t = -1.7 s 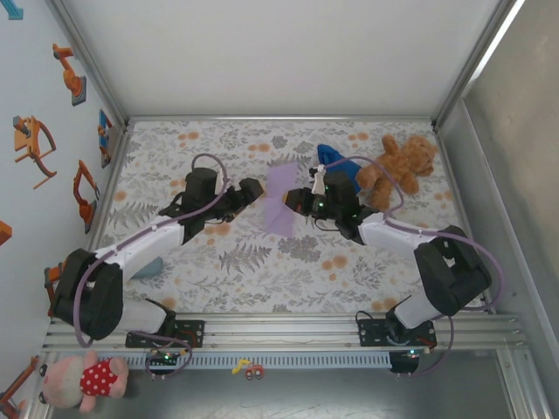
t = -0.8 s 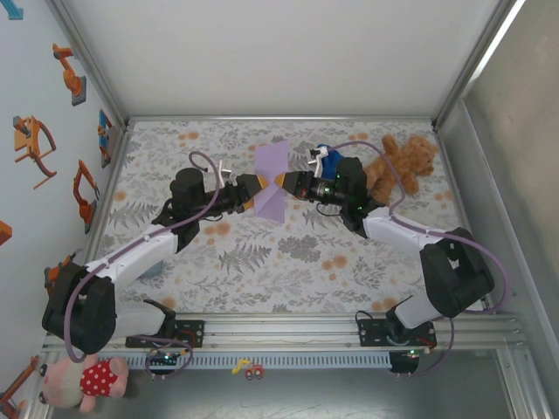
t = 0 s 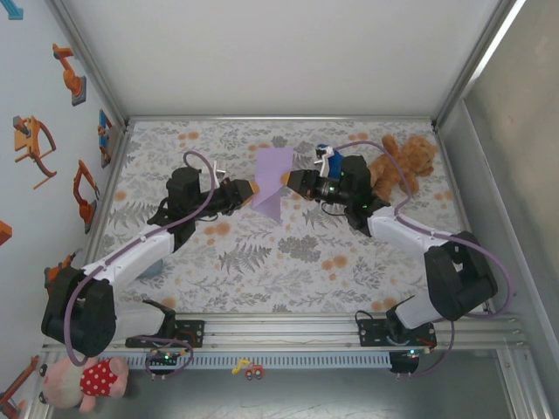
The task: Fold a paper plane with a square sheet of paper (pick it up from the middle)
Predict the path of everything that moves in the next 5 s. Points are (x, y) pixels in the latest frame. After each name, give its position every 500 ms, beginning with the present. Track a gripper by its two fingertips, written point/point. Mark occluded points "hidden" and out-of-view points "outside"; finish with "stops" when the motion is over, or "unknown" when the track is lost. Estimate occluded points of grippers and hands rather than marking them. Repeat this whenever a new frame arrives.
purple paper sheet: (272, 181) (252, 185) (232, 190) (234, 207) (240, 216) (240, 216) (248, 221) (265, 228) (273, 230) stops
robot's left gripper: (257, 191)/(258, 189) (245, 190)/(246, 189) (223, 192)/(224, 192) (250, 216)/(255, 218) (232, 212)/(254, 209) (186, 222)/(213, 208) (193, 225)/(218, 211) (219, 233)/(241, 219) (242, 247)/(258, 235) (253, 252)/(261, 246) (257, 250)/(264, 245)
robot's right gripper: (282, 178)/(284, 180) (308, 182)/(314, 183) (332, 184)/(339, 186) (347, 188)/(354, 190) (316, 202)/(328, 205) (246, 214)/(252, 214) (246, 224)/(252, 224) (278, 228)/(284, 227) (280, 232)/(284, 232) (283, 235)/(286, 235) (283, 235)/(286, 235)

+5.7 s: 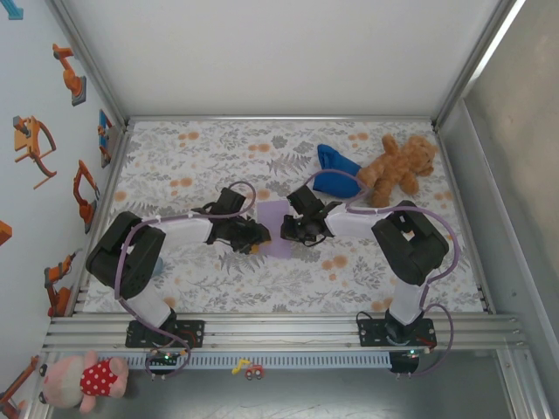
purple paper sheet: (274, 230) (274, 230) (277, 230) (275, 229) (275, 228) (274, 228) (274, 227) (270, 233) (265, 242) stops
robot's left gripper: (264, 246)/(270, 242) (262, 238)/(266, 234) (265, 236)/(265, 236) (264, 234)/(264, 234) (265, 234)/(265, 234) (265, 234)/(265, 233) (263, 233)/(264, 232) (253, 222)/(257, 218) (259, 222)/(262, 220) stops
robot's right gripper: (284, 235)/(286, 235) (283, 234)/(286, 235) (278, 224)/(291, 225) (270, 240)/(285, 230) (266, 252)/(277, 241) (268, 242)/(273, 237) (271, 243)/(271, 243) (265, 250)/(265, 250) (262, 254)/(262, 254) (267, 248)/(267, 248) (266, 250)/(266, 250)

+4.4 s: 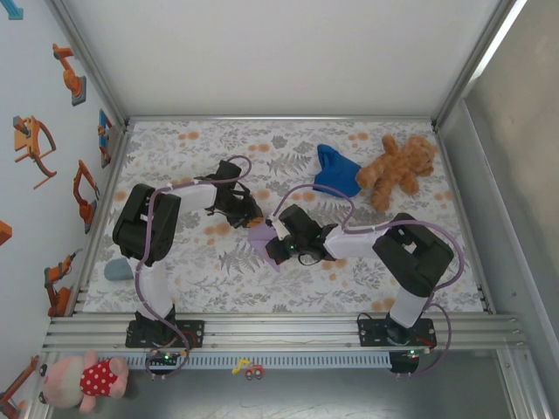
robot's left gripper: (260, 222)/(262, 220) (260, 223)/(262, 221) (260, 222)/(262, 221) (260, 222)/(263, 221) (255, 220)/(260, 217) (250, 238)/(252, 236) (258, 243)/(259, 242) (255, 246)/(255, 245) stops

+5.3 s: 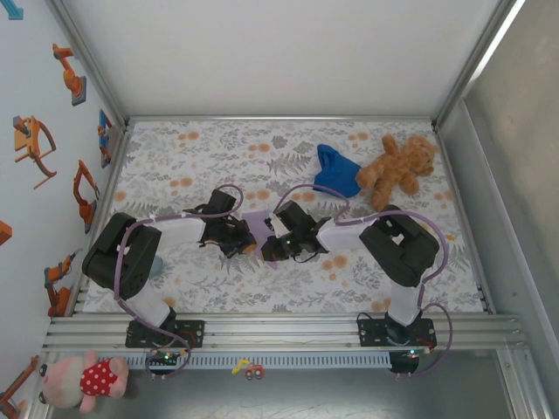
robot's left gripper: (254, 247)/(255, 246) (256, 247)/(258, 246) (255, 248)/(255, 248) (255, 248)/(256, 248) (260, 242)/(261, 241) (262, 238)/(263, 237) (267, 242)/(268, 242) (259, 238)/(260, 237) (243, 231)/(245, 230) (228, 220)/(233, 217) (230, 236)/(239, 229)
robot's right gripper: (262, 257)/(262, 257) (262, 257)/(262, 257) (264, 258)/(264, 258) (282, 270)/(282, 270) (270, 254)/(270, 254) (270, 255)/(270, 255) (268, 255)/(269, 255) (269, 255)/(269, 255) (268, 253)/(268, 253) (266, 246)/(266, 246) (262, 241)/(264, 241)

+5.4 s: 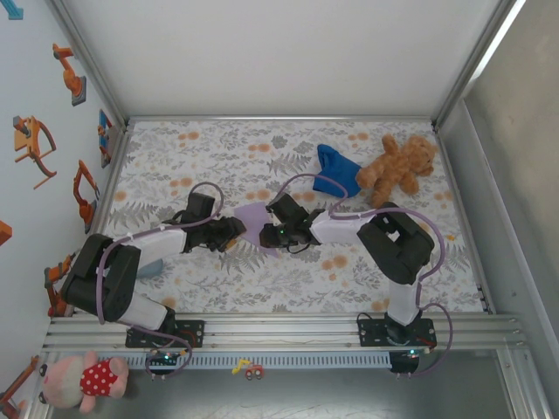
robot's left gripper: (236, 239)/(245, 232) (240, 236)/(247, 230) (246, 230)/(252, 225) (249, 228)/(251, 227) (248, 220)/(249, 219) (248, 220)/(249, 220) (248, 221)/(249, 220) (232, 218)/(239, 210) (225, 225)/(233, 216) (235, 236)/(246, 226) (241, 233)/(251, 225)
robot's right gripper: (262, 241)/(266, 241) (263, 240)/(266, 240) (264, 240)/(267, 240) (264, 240)/(268, 240) (269, 232)/(280, 227) (260, 238)/(268, 234) (262, 237)/(267, 234) (261, 238)/(261, 238) (257, 240)/(257, 240) stops

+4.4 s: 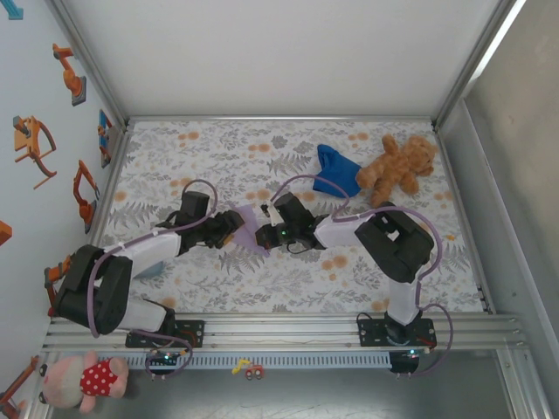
robot's left gripper: (233, 234)/(243, 224) (240, 233)/(251, 225) (240, 235)/(250, 228) (240, 235)/(249, 228) (241, 233)/(252, 226) (241, 233)/(252, 225) (245, 219)/(251, 216) (254, 222)/(255, 221) (252, 225)/(253, 225) stops
robot's right gripper: (255, 239)/(255, 239) (254, 240)/(255, 240) (255, 242)/(255, 242) (256, 242)/(260, 242) (258, 243)/(261, 243) (261, 244)/(262, 244) (262, 243)/(262, 243) (262, 243)/(262, 243) (261, 243)/(263, 243) (265, 247)/(268, 247) (266, 242)/(270, 242)

